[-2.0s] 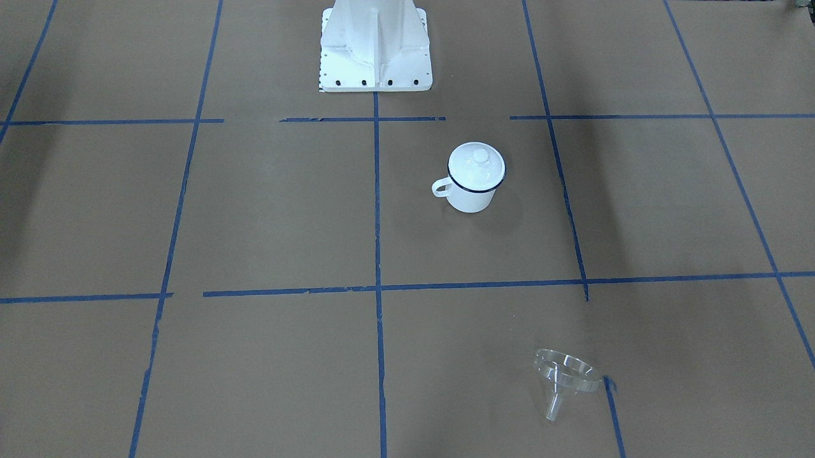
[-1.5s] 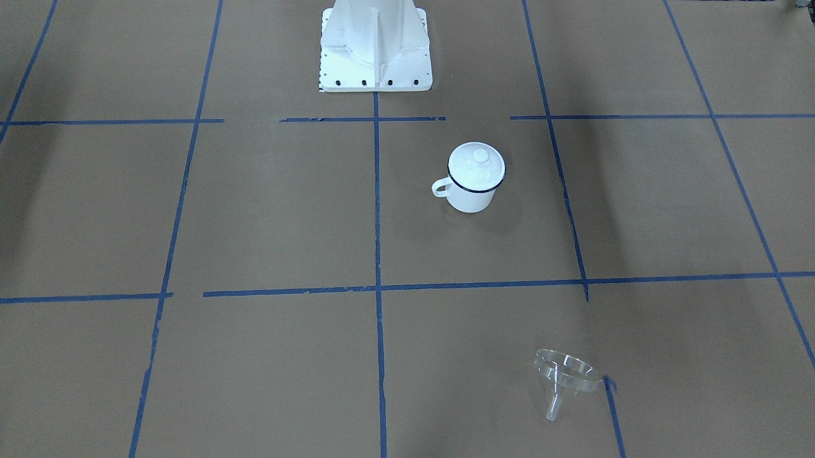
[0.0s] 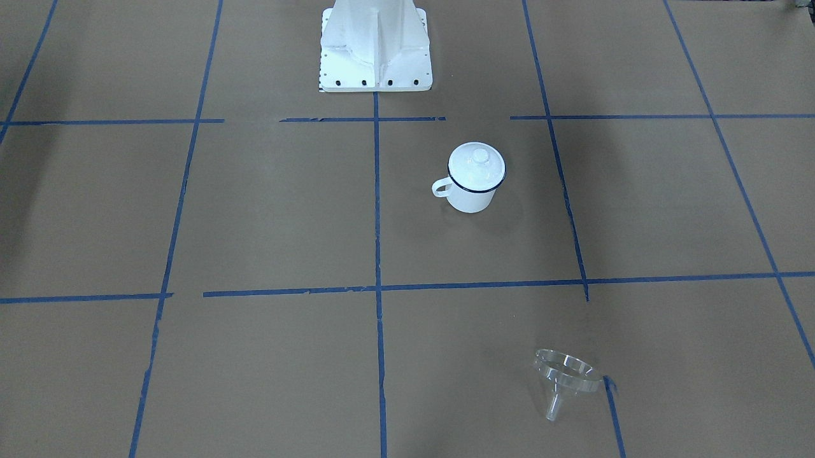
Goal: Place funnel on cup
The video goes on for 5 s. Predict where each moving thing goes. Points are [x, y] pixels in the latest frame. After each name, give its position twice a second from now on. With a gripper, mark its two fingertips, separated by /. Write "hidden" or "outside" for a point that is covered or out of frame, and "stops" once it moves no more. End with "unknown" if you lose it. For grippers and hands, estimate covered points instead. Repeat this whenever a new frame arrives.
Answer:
white round lid with knob: [476, 165] [476, 165] [476, 165] [476, 165] [476, 165] [476, 165] [476, 165] [476, 165] [481, 160] [492, 146] [516, 134]
robot's left gripper: outside [797, 212]/[743, 198] [668, 193]/[617, 185] [543, 167]/[496, 165] [504, 153]/[461, 155] [500, 155]/[461, 157] [504, 158]/[464, 161] [500, 157]/[463, 160] [490, 159]/[470, 161] [490, 155]/[473, 155] [535, 116]/[518, 115]

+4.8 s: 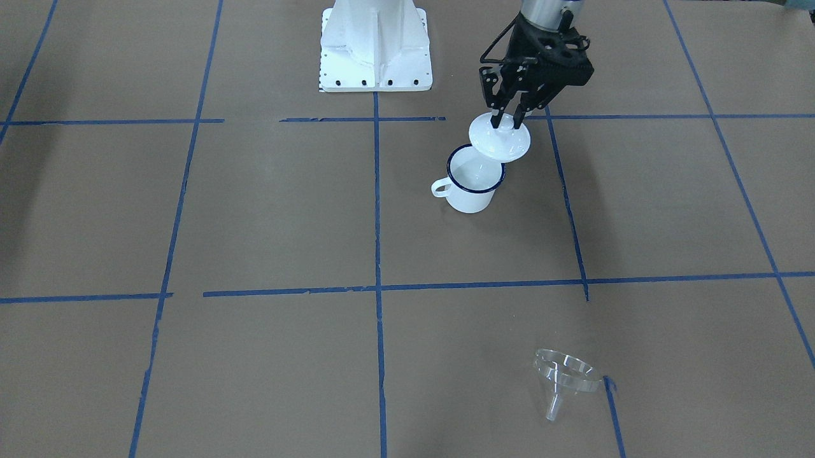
white round lid with knob: [499, 137] [545, 129] [543, 139] [538, 147] [533, 154] stops
robot's left gripper: [511, 131]/[493, 130] [563, 115]/[547, 113] [556, 134]/[541, 133] [546, 145]/[531, 145] [543, 150]/[529, 150] [550, 150]/[523, 149] [563, 145]/[523, 144] [551, 191]/[522, 200] [546, 278]/[531, 293] [552, 340]/[544, 362] [576, 371]/[574, 391]

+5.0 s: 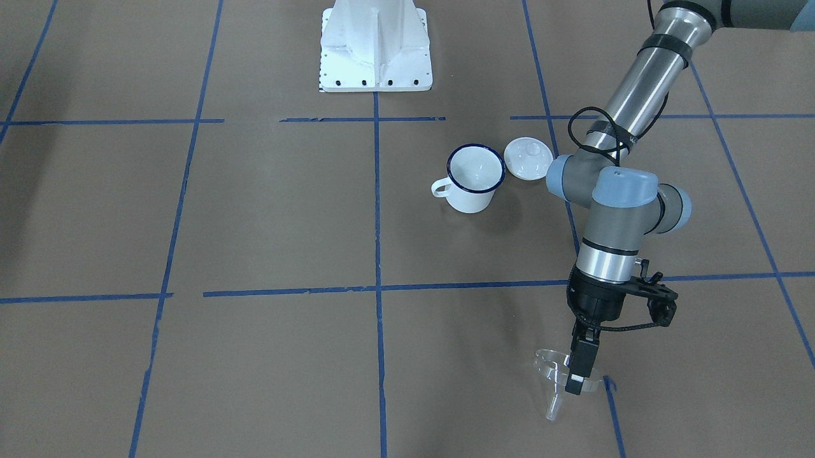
clear funnel: [564, 379] [564, 379] [572, 382] [571, 381] [544, 360] [532, 288] [522, 210] [512, 132] [496, 148] [487, 157] [483, 161]
robot's left gripper: [575, 369]/[572, 390] [579, 379]/[578, 395] [578, 384]/[577, 394] [575, 389]/[575, 390] [548, 367]/[547, 368] [508, 266]/[507, 267] [505, 156]/[503, 157] [478, 133]/[477, 133] [466, 148]/[464, 149] [461, 167]/[460, 168] [458, 169]/[457, 170]

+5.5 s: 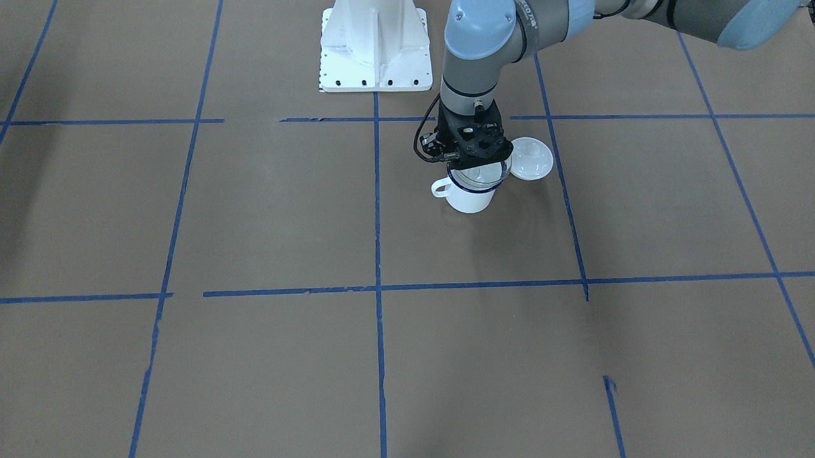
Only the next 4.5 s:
robot's left gripper: [456, 167]/[454, 167] [459, 167]/[451, 169] [467, 166]/[448, 171] [518, 153]/[470, 154] [693, 184]/[635, 174] outside outside outside stops

